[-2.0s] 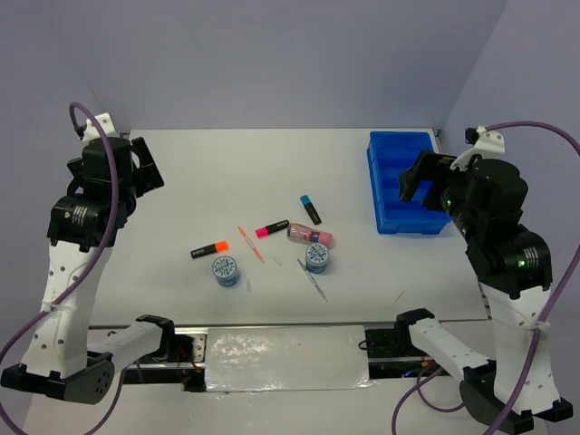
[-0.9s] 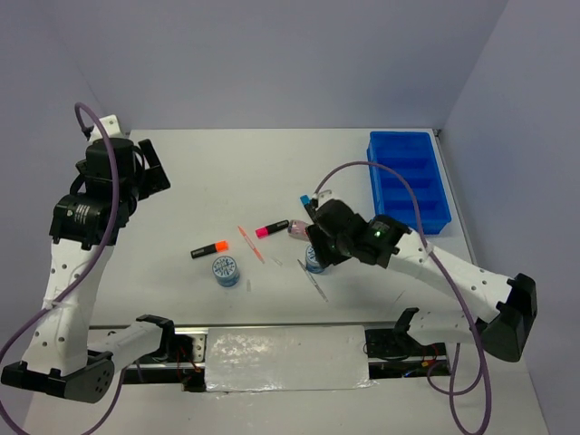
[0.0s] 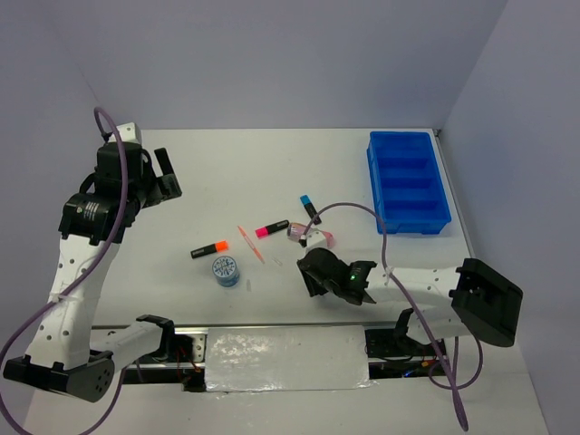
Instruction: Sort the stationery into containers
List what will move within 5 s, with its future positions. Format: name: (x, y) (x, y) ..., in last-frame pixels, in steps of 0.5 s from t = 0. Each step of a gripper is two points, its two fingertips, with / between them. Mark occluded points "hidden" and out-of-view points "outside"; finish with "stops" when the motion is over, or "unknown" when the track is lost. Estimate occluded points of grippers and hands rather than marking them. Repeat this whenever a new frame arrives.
thin blue-grey pen: (313, 280) (313, 280) (308, 257) (328, 246) (353, 258) (357, 264) (356, 267) (353, 269) (350, 269) (332, 263) (305, 255)
clear cap of blue-grey pen: (277, 261) (277, 261) (277, 261) (277, 261) (277, 261) hidden hidden hidden hidden hidden (257, 163)
robot's left gripper: (137, 192)/(174, 182) (142, 192)/(178, 183) (152, 189)/(186, 179) (229, 207)/(259, 196) (261, 250)/(284, 237) (273, 261)/(288, 250) (276, 265)/(288, 256) (270, 264)/(282, 254) (270, 262)/(279, 254) (279, 258)/(279, 258) (258, 166)/(259, 166)
robot's right gripper: (307, 283)/(318, 277) (305, 280)/(309, 277) (301, 280)/(301, 280) (327, 242)/(327, 242) (357, 256)/(357, 256) (355, 260)/(355, 260) (354, 262)/(354, 262) (352, 265)/(352, 265) (347, 265)/(347, 265) (346, 264)/(346, 264) (310, 253)/(310, 253)

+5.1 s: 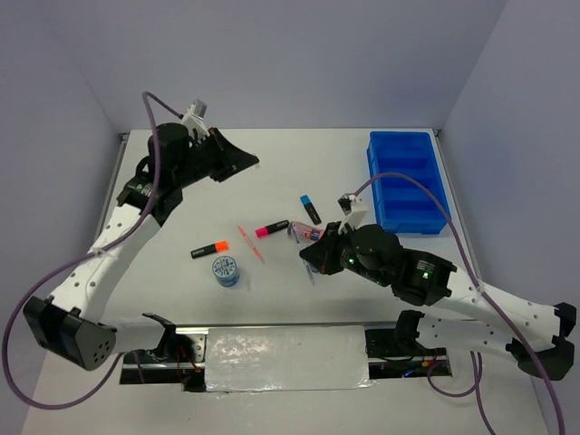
thin blue-grey pen: (303, 255) (282, 236) (285, 223) (281, 216) (276, 215) (275, 212) (276, 208) (276, 208) (277, 206) (276, 205) (275, 200)
robot's right gripper: (303, 251)/(303, 251) (282, 232)/(282, 232) (284, 218)/(284, 218) (280, 212)/(280, 212) (274, 211)/(274, 211) (275, 207)/(275, 207) (276, 203)/(276, 203) (276, 203)/(276, 203) (277, 201)/(277, 201) (277, 201)/(277, 201) (274, 195)/(274, 195)

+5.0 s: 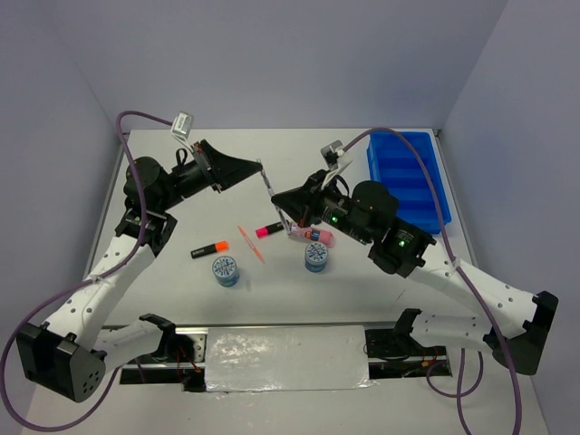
thin blue-grey pen: (275, 200) (269, 191) (266, 185) (266, 181) (267, 182) (270, 188) (271, 192) (270, 192) (266, 186) (280, 180) (373, 187)
clear cap of blue-grey pen: (261, 167) (258, 160) (257, 157) (255, 151) (257, 151) (260, 157) (262, 162) (261, 163) (259, 160) hidden hidden
robot's left gripper: (261, 165)/(261, 165) (259, 160)/(259, 160) (262, 168)/(267, 171) (263, 167)/(267, 171) (266, 167)/(266, 168) (270, 177)/(270, 178) (257, 152)/(263, 161) (262, 158)/(263, 159) (258, 147)/(259, 148) (251, 143)/(258, 146) (195, 140)/(224, 128)
robot's right gripper: (274, 195)/(274, 195) (267, 186)/(267, 186) (266, 178)/(266, 178) (267, 175)/(267, 175) (264, 180)/(265, 179) (255, 198)/(256, 197) (255, 200)/(256, 199) (257, 205)/(258, 204) (250, 190)/(251, 189) (246, 188)/(247, 187) (378, 171)/(379, 173)

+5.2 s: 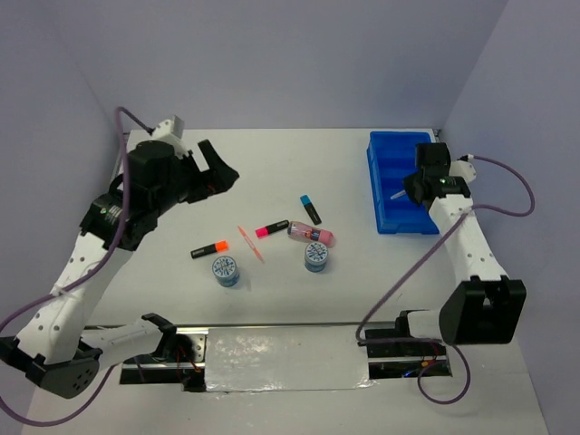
thin blue-grey pen: (413, 190) (415, 201) (413, 207) (411, 213) (411, 216) (411, 216) (411, 216) (411, 216) (411, 216) (411, 216) hidden
thin orange pen: (251, 245) (251, 245) (251, 245) (251, 245) (251, 245) (251, 245) (251, 245) (251, 245) (252, 238) (325, 198) (373, 193)
robot's left gripper: (206, 182)/(236, 172) (210, 190)/(241, 184) (211, 190)/(241, 186) (210, 192)/(241, 187) (200, 206)/(232, 196) (212, 222)/(245, 213) (168, 223)/(198, 202) (163, 226)/(194, 208) (163, 227)/(196, 211) (216, 225)/(248, 217) (254, 269)/(274, 268)
robot's right gripper: (410, 188)/(411, 190) (414, 204)/(414, 206) (409, 207)/(411, 215) (407, 189)/(414, 211) (294, 195)/(316, 195) (281, 234)/(301, 230) (246, 245)/(257, 237) (244, 244)/(255, 236) (253, 244)/(253, 244) (327, 148)/(327, 148) (370, 211)/(370, 211)

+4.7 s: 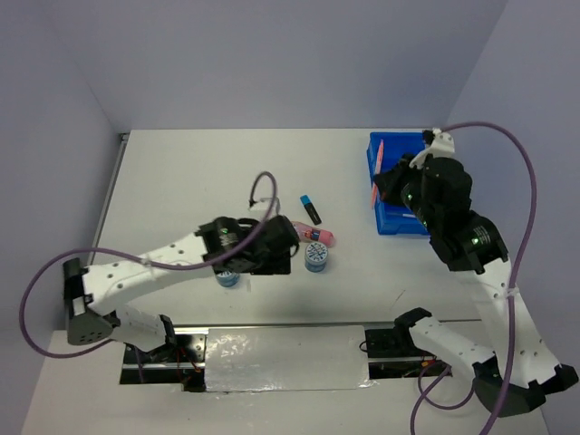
thin orange pen: (377, 173) (371, 207) (366, 208) (363, 209) (358, 208) (341, 212) (322, 215) (305, 214) (302, 210) stops
clear cap of orange pen: (248, 285) (248, 285) hidden hidden hidden (273, 150) (280, 154) (292, 163) stops
robot's left gripper: (258, 263)/(285, 263) (251, 273)/(270, 271) (236, 284)/(254, 282) (242, 283)/(254, 282) (252, 283)/(253, 283) (284, 223)/(286, 223) (289, 154)/(290, 153) (290, 156)/(291, 156) (290, 162)/(291, 162) stops
robot's right gripper: (375, 175)/(375, 175) (371, 208)/(371, 208) (366, 209)/(366, 209) (364, 210)/(364, 210) (361, 209)/(361, 209) (341, 211)/(341, 211) (318, 218)/(318, 218) (306, 215)/(306, 215) (302, 213)/(302, 213) stops

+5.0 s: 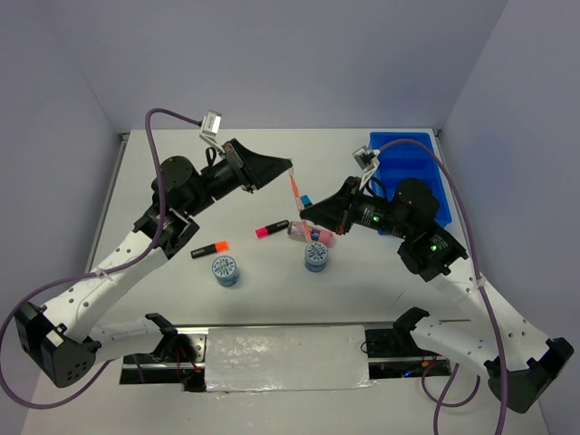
thin orange pen: (300, 208) (299, 208) (298, 206) (296, 202) (289, 191) (285, 176) (281, 174) (284, 175) (287, 177) (289, 182) (280, 166)
clear cap of orange pen: (291, 167) (288, 167) (286, 166) (284, 165) (280, 161) (277, 145) (273, 142) (278, 144) (283, 145) (284, 150) (275, 134)
robot's left gripper: (289, 161)/(290, 161) (287, 161)/(287, 161) (284, 161)/(284, 161) (283, 161)/(283, 161) (278, 158)/(279, 158) (276, 157)/(284, 159) (289, 161)/(289, 161) (297, 164)/(298, 165) (282, 136)/(293, 147) (291, 139)/(293, 141) (285, 130)/(286, 131)
robot's right gripper: (301, 211)/(301, 211) (300, 210)/(300, 210) (299, 207)/(299, 207) (297, 205)/(297, 205) (290, 194)/(290, 194) (287, 181)/(287, 181) (281, 180)/(282, 179) (273, 187)/(274, 186) (274, 189)/(274, 187) (275, 192)/(276, 191) (270, 175)/(270, 174)

